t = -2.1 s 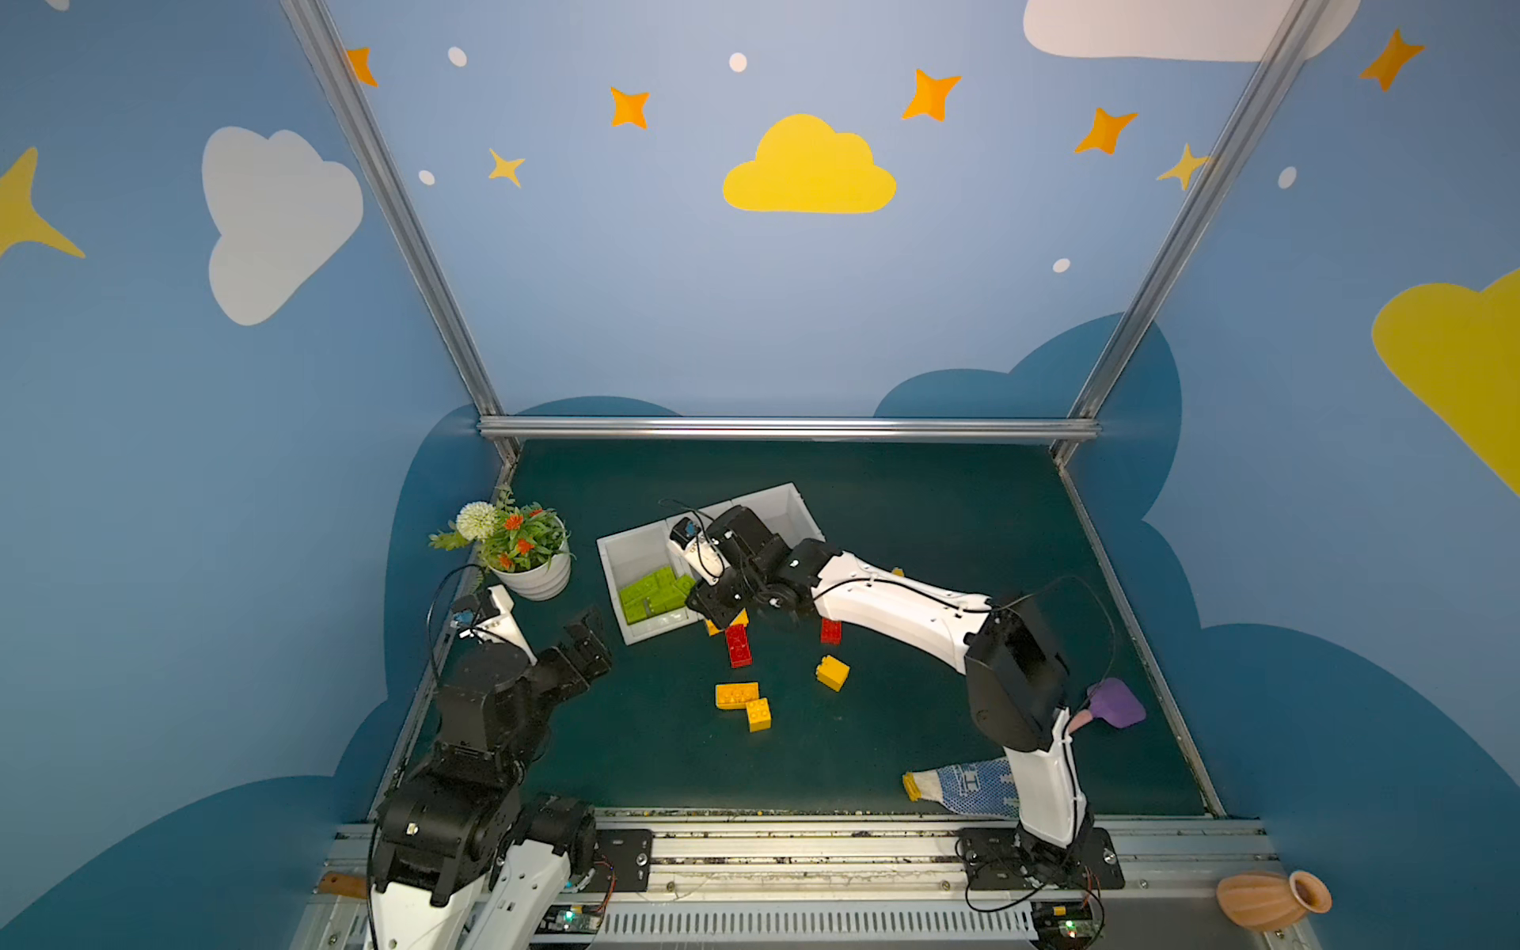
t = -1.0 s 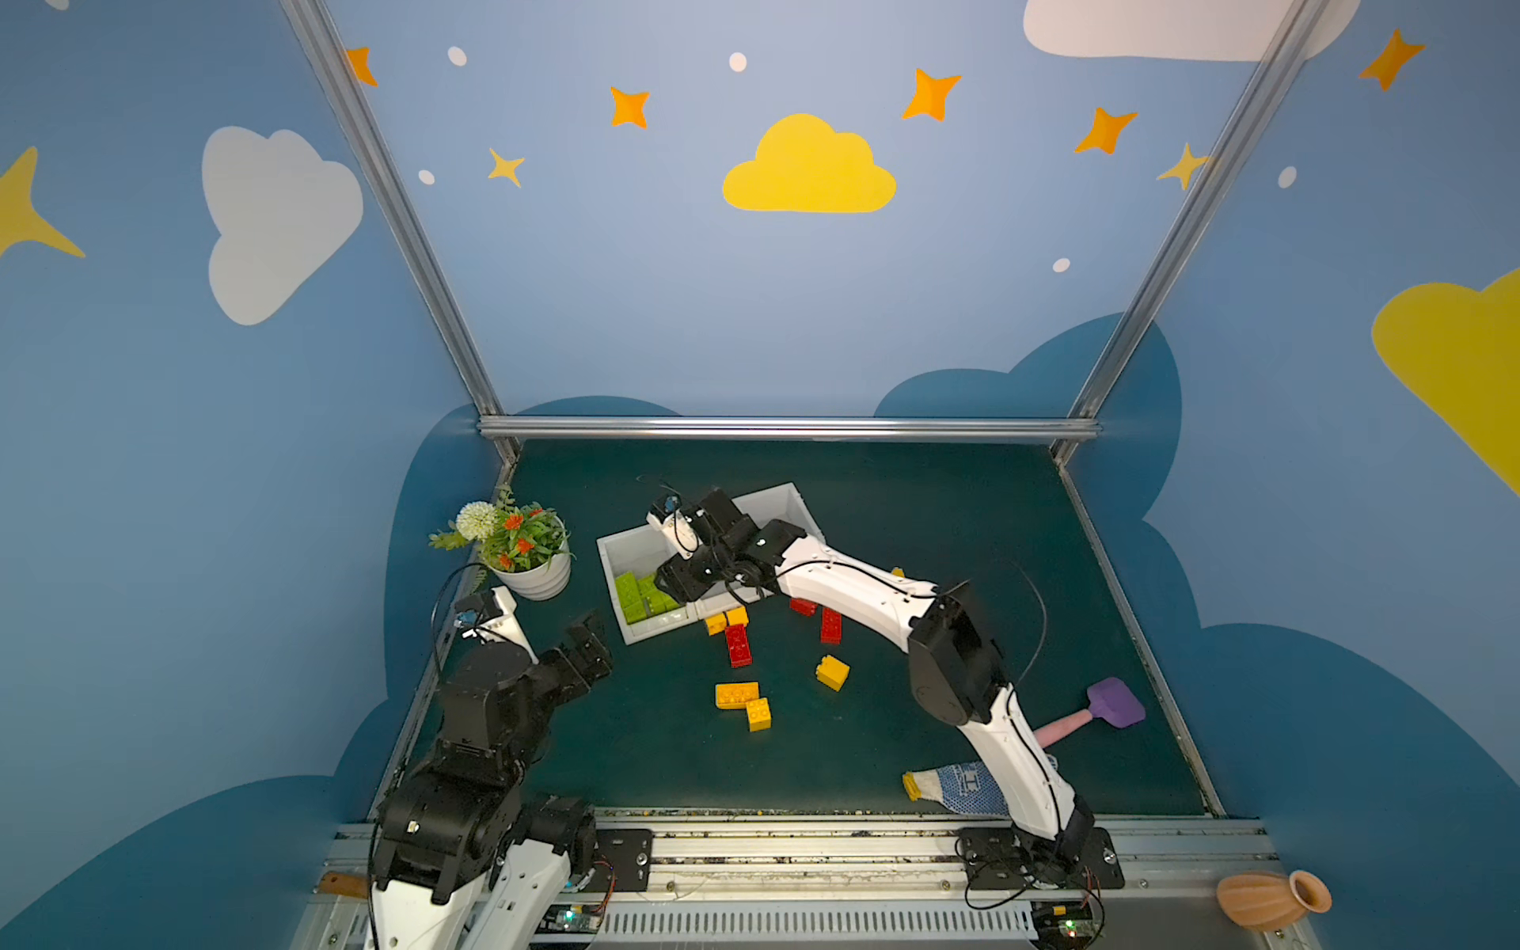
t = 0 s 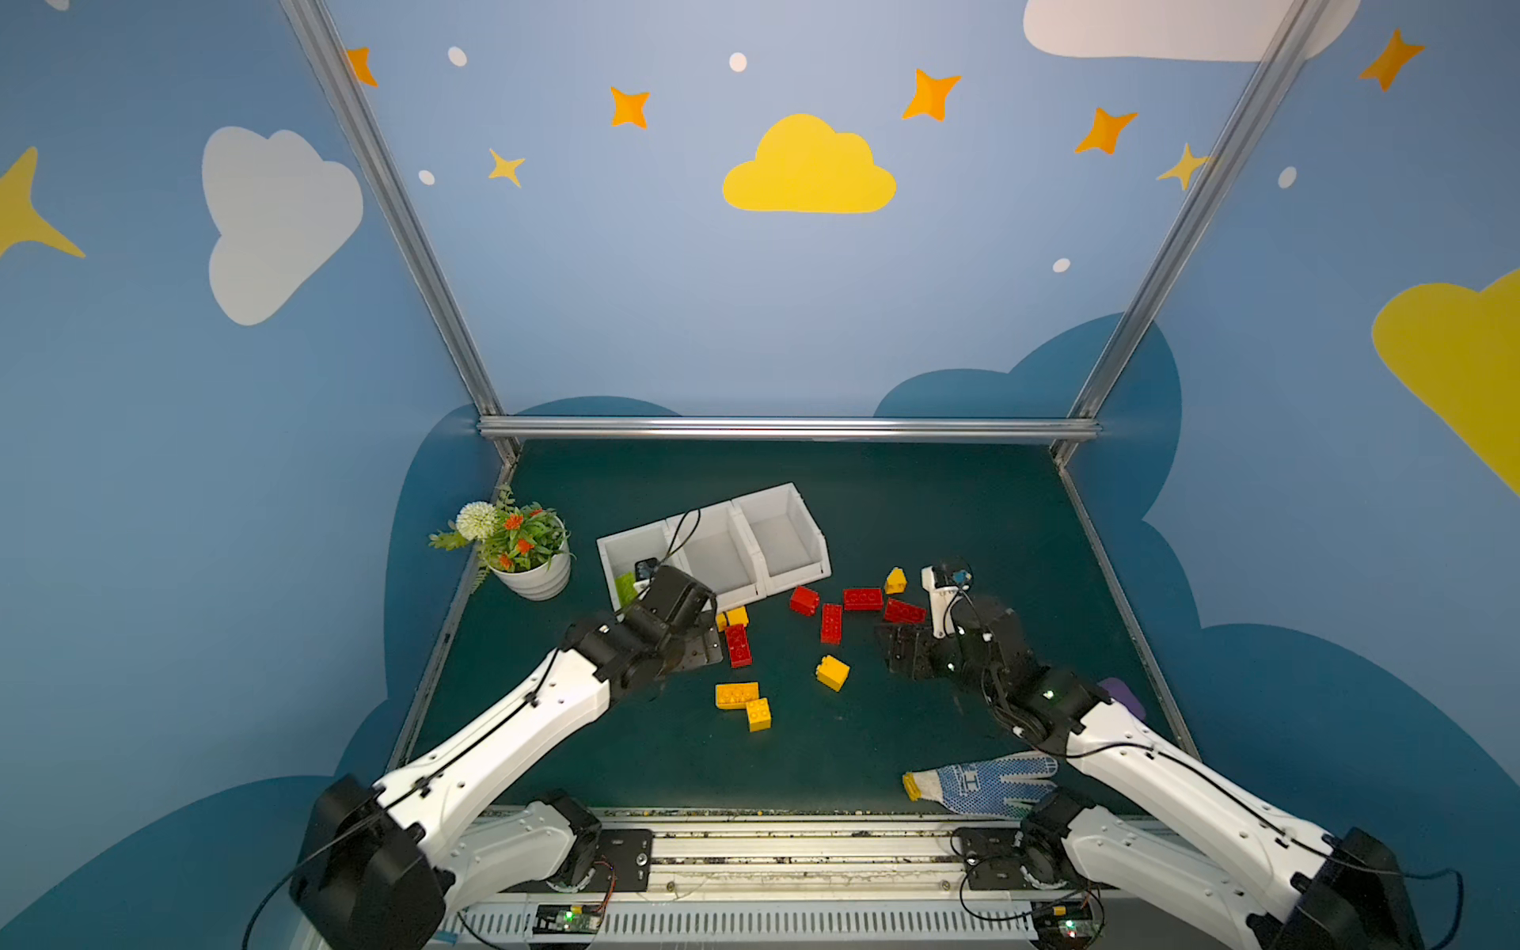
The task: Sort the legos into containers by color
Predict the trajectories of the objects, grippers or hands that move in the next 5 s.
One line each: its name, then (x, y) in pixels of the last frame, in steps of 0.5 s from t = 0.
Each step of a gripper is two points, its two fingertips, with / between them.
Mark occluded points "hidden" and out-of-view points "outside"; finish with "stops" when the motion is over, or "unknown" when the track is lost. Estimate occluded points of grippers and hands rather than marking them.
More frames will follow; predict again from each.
long red lego brick: (739, 644) (739, 644) (739, 644) (741, 642) (746, 636) (729, 590) (721, 578) stops
robot's left gripper: (654, 645)/(713, 636) (683, 648)/(737, 638) (700, 646)/(748, 638) (725, 645)/(748, 642) (738, 627)/(755, 626) (722, 569)/(740, 566) (707, 556)/(727, 552) (696, 549)/(734, 542) (631, 565)/(694, 552) (581, 629)/(648, 622) (580, 634)/(647, 625)
robot's right gripper: (881, 626)/(928, 623) (902, 634)/(951, 639) (901, 637)/(950, 642) (901, 638)/(951, 643) (900, 640)/(950, 645) (898, 640)/(947, 645) (898, 640)/(947, 644) (893, 643)/(941, 643) (851, 629)/(894, 614) (813, 612)/(851, 594) (798, 611)/(823, 595)

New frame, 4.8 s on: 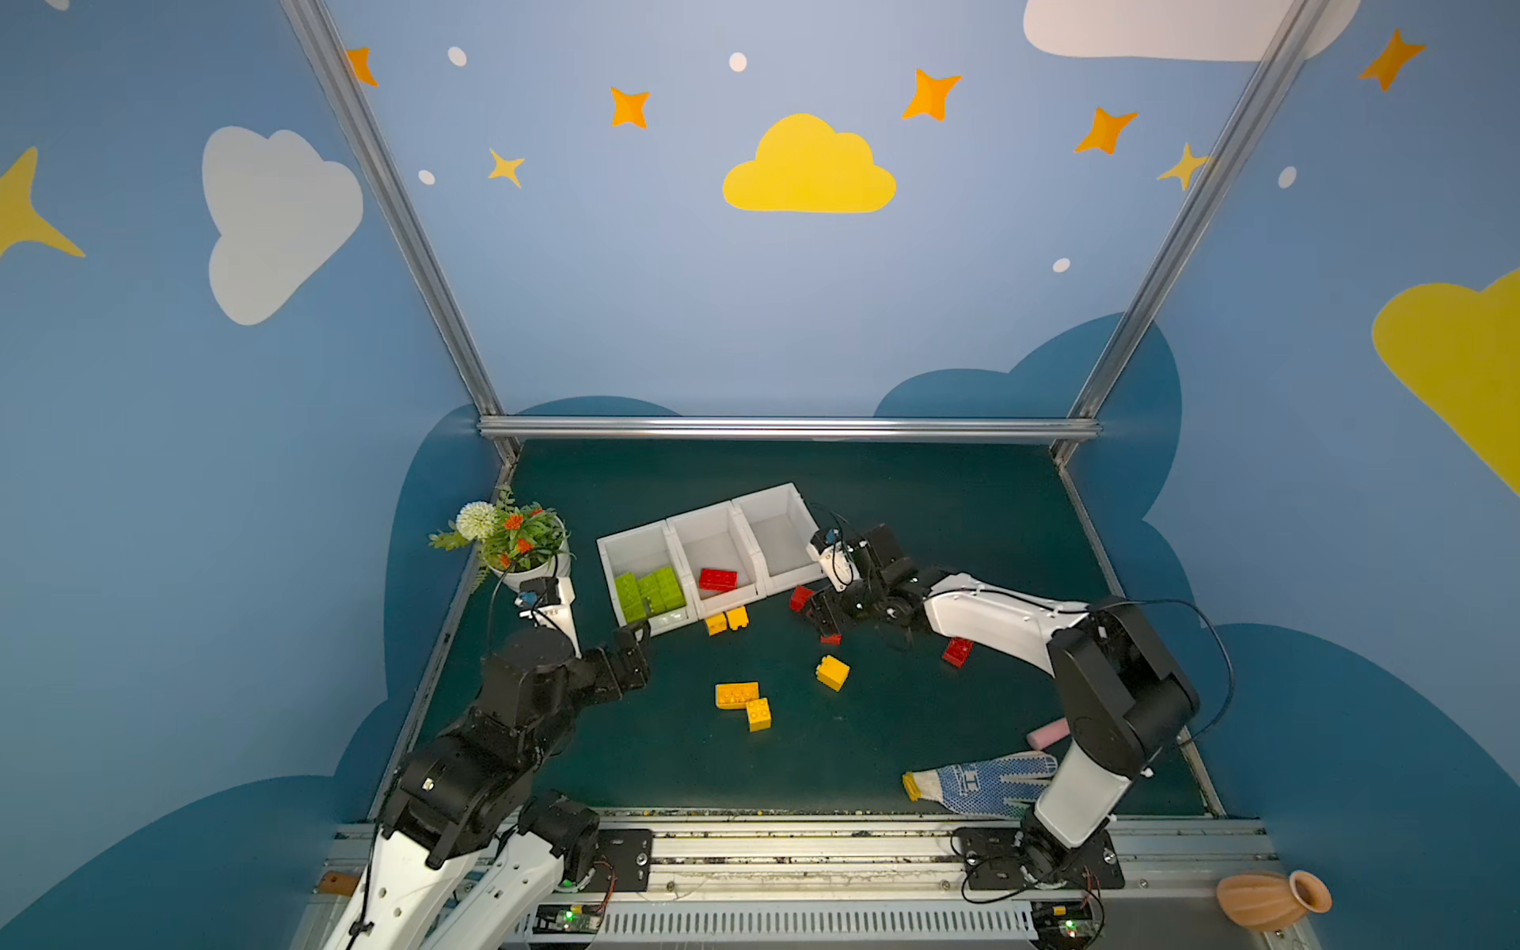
small red lego brick: (803, 601) (803, 601) (791, 592) (779, 584) (758, 563) (734, 568) (724, 571) hidden hidden (724, 572) hidden
robot's left gripper: (580, 634)/(647, 626) (580, 634)/(647, 624) (581, 634)/(648, 624) (581, 634)/(647, 624) (580, 635)/(646, 626) (580, 635)/(646, 626) (586, 633)/(652, 624) (681, 610)/(747, 617) (766, 600)/(823, 606) (802, 606)/(845, 612) (811, 622)/(832, 625)
robot's right gripper: (804, 613)/(835, 594) (790, 611)/(809, 596) (790, 612)/(800, 603) (786, 609)/(797, 599) (759, 575)/(770, 565) (724, 561)/(735, 552) (742, 570)/(774, 548) (863, 594)/(909, 584) (927, 628)/(976, 640) (945, 630)/(993, 647) (946, 630)/(994, 648)

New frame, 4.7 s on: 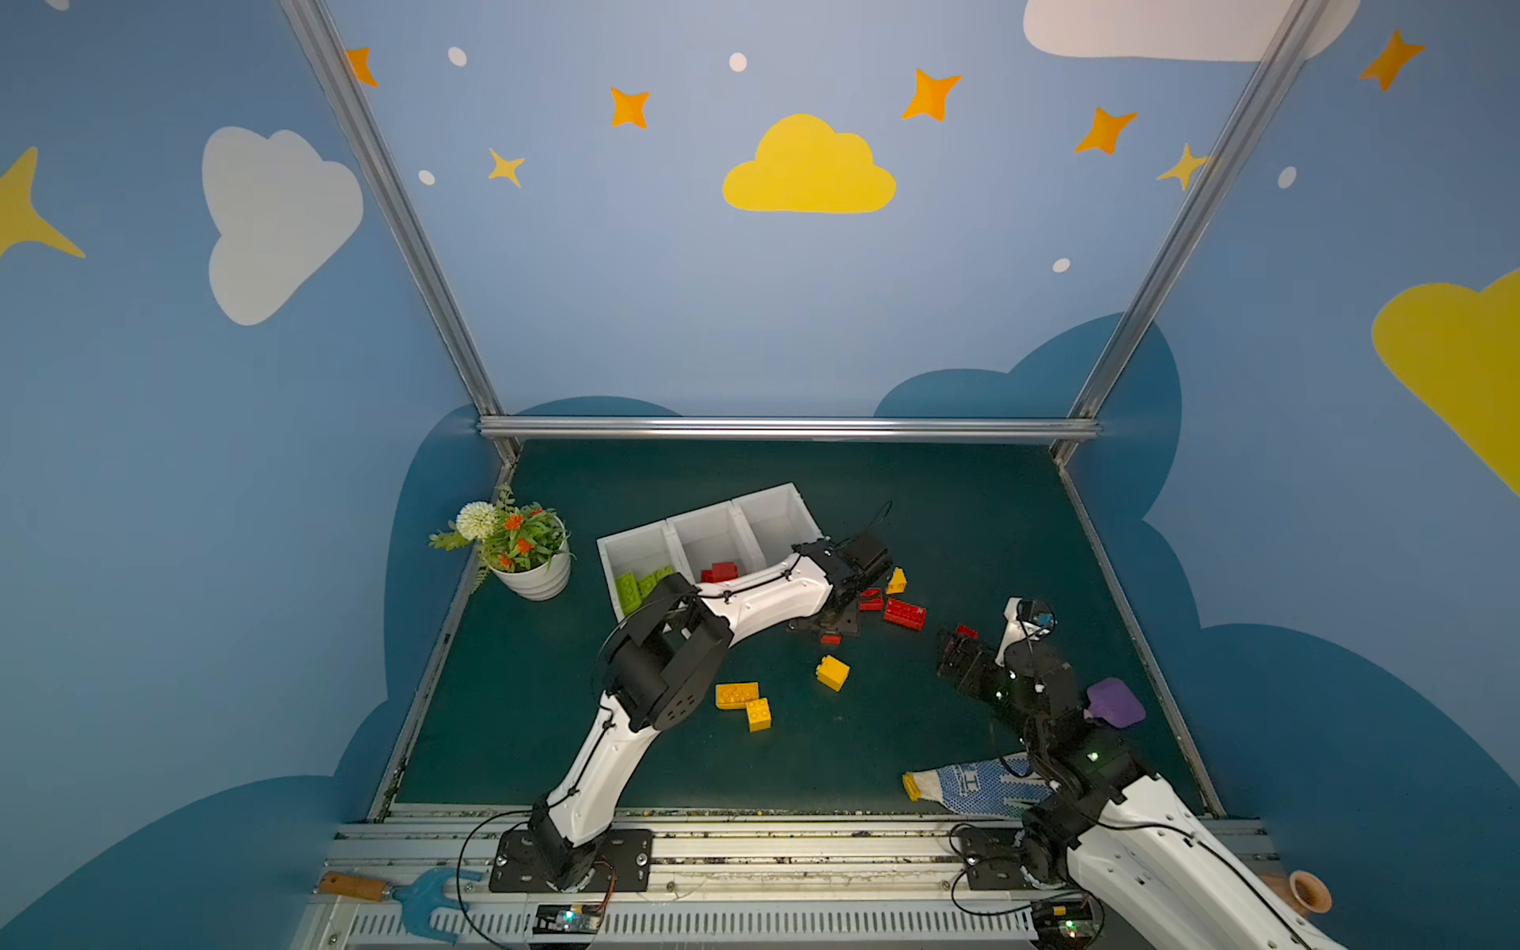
long red lego brick: (831, 622) hidden hidden hidden (707, 550) stops
robot's left gripper: (803, 617)/(840, 622) (807, 626)/(825, 628) (793, 594)/(810, 595) (703, 549)/(719, 547) (690, 550)/(717, 544) (678, 536)/(726, 524) (634, 590)/(696, 583) (620, 605)/(682, 597) (618, 603)/(679, 594) stops
robot's right gripper: (946, 630)/(994, 648) (945, 631)/(992, 649) (938, 632)/(986, 650) (932, 634)/(980, 650) (929, 636)/(979, 649) (910, 614)/(963, 622) (851, 582)/(902, 582) (838, 596)/(886, 593) (840, 599)/(875, 596) (839, 597)/(870, 592) (767, 542)/(798, 532)

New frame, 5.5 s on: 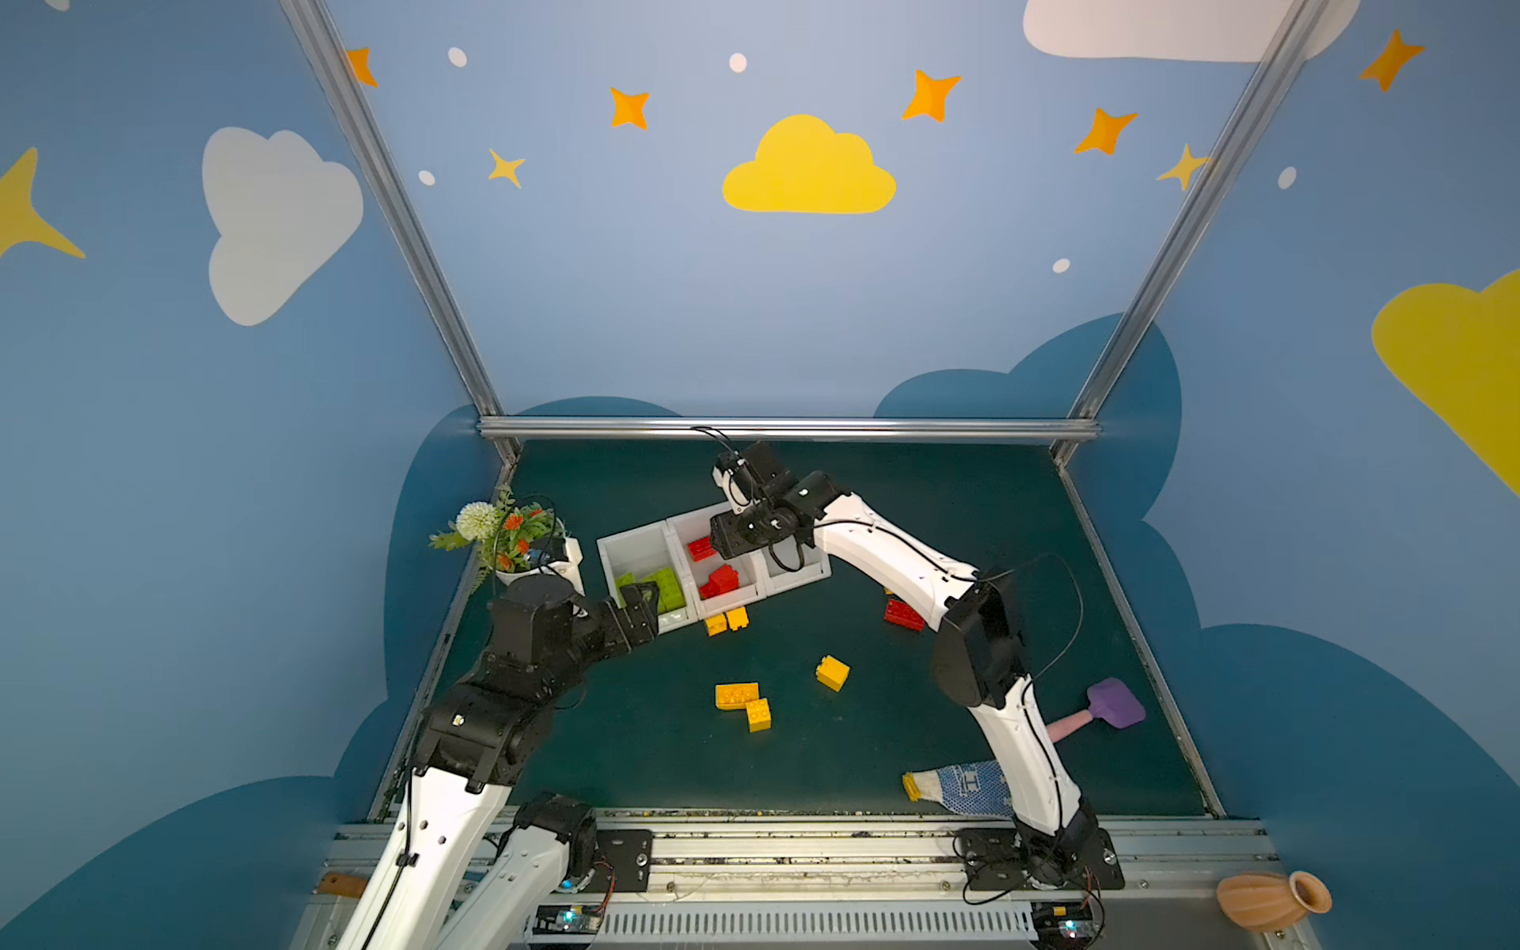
robot's left gripper: (593, 601)/(655, 589) (597, 601)/(659, 589) (672, 587)/(733, 587) (756, 585)/(813, 587) (807, 594)/(859, 594) (845, 599)/(895, 600) (880, 615)/(931, 628) (882, 606)/(925, 623) (884, 604)/(914, 616) (831, 582)/(862, 590) (720, 544)/(752, 541)
robot's right gripper: (714, 540)/(744, 529) (701, 539)/(739, 526) (836, 506)/(877, 508) (929, 594)/(969, 615) (951, 599)/(990, 627) (973, 592)/(1011, 624) (1019, 600)/(1055, 641) (1016, 605)/(1052, 646) (1009, 603)/(1047, 642) (976, 605)/(1014, 638) (942, 606)/(983, 633)

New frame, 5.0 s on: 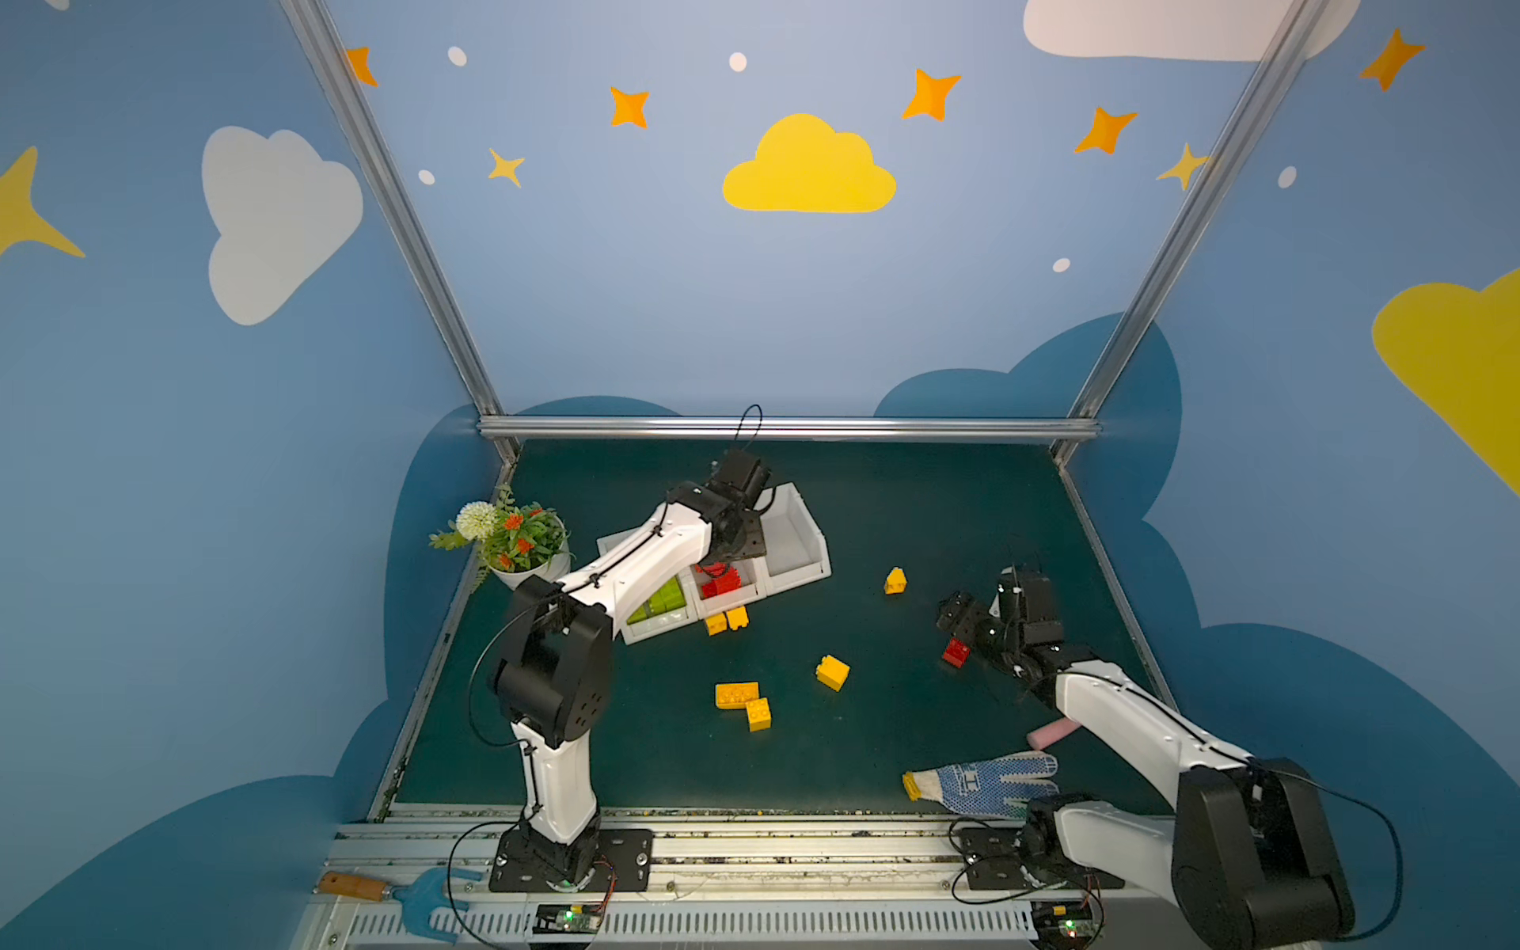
long red lego brick: (959, 646) (959, 646) (959, 646) (959, 646) (959, 646) (959, 646) (955, 648) (952, 636) (888, 544) (804, 526) (728, 521)
robot's left gripper: (720, 544)/(752, 541) (690, 529)/(721, 523) (688, 535)/(729, 527) (666, 509)/(718, 497) (612, 578)/(675, 568) (626, 597)/(687, 592) (631, 599)/(693, 595) (626, 599)/(688, 592) (621, 599)/(682, 590) stops
robot's right gripper: (943, 606)/(983, 633) (941, 598)/(982, 622) (935, 605)/(977, 628) (929, 611)/(973, 631) (934, 618)/(979, 635) (946, 640)/(992, 656) (942, 641)/(973, 651) (943, 632)/(958, 636) (878, 546)/(893, 549) (761, 513)/(774, 513) (709, 520)/(721, 520)

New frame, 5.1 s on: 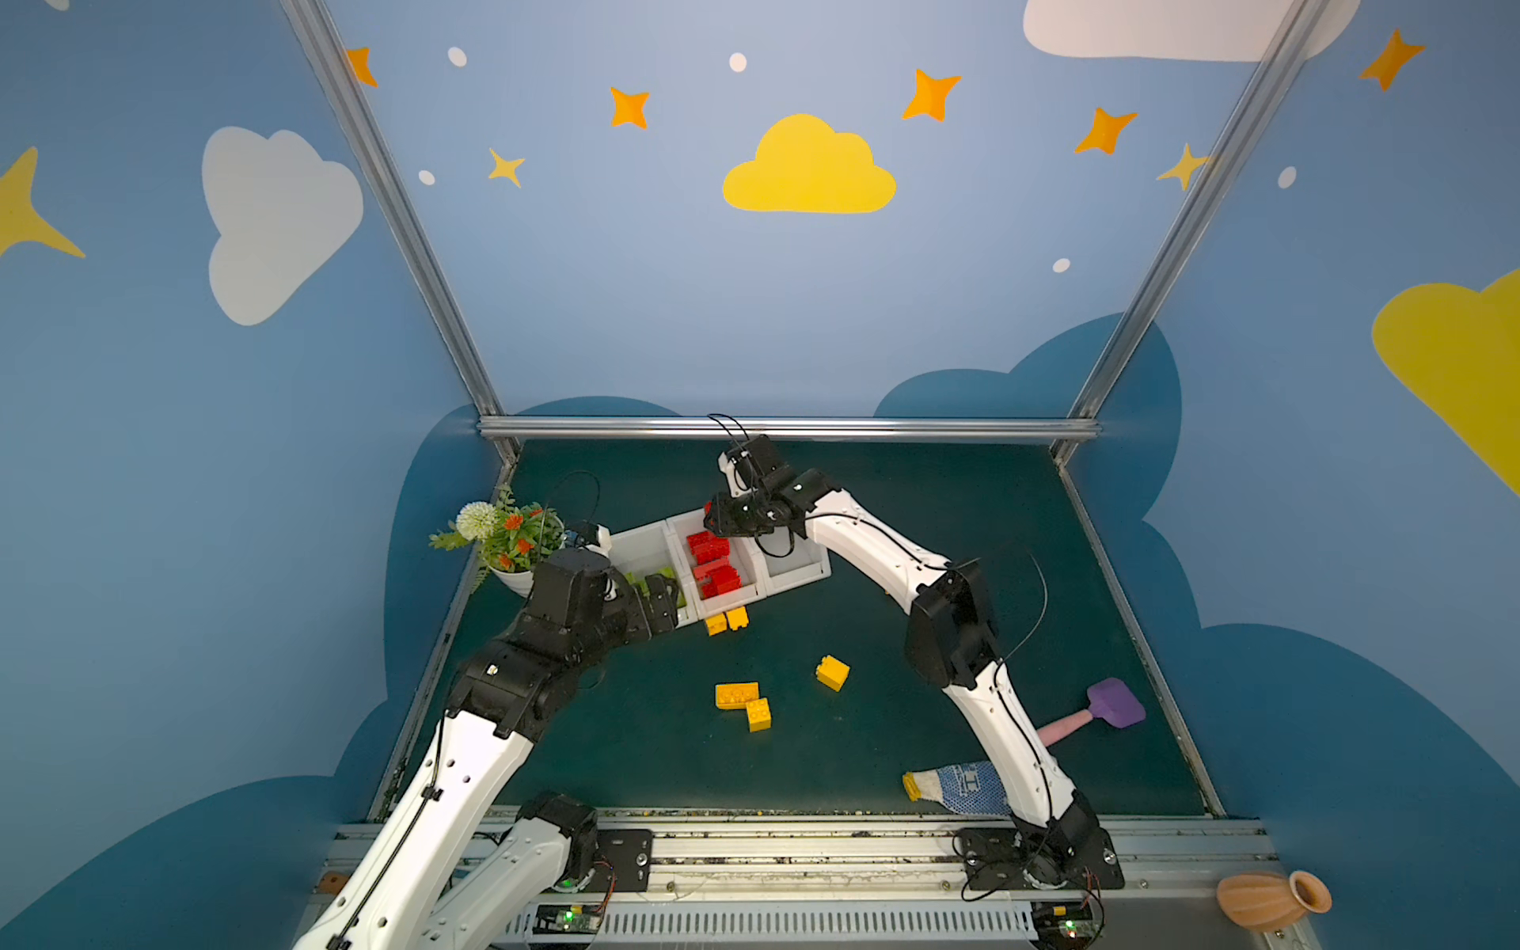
robot's left gripper: (611, 596)/(674, 586) (625, 601)/(687, 594) (661, 662)/(718, 661) (679, 663)/(739, 661) (682, 678)/(742, 674) (706, 679)/(764, 677) (713, 690)/(767, 689) (716, 691)/(768, 689) (720, 697)/(764, 697) (725, 677)/(761, 677) (745, 598)/(781, 597)
robot's right gripper: (705, 521)/(722, 521) (714, 528)/(744, 528) (836, 530)/(868, 537) (884, 602)/(923, 612) (897, 604)/(937, 619) stops

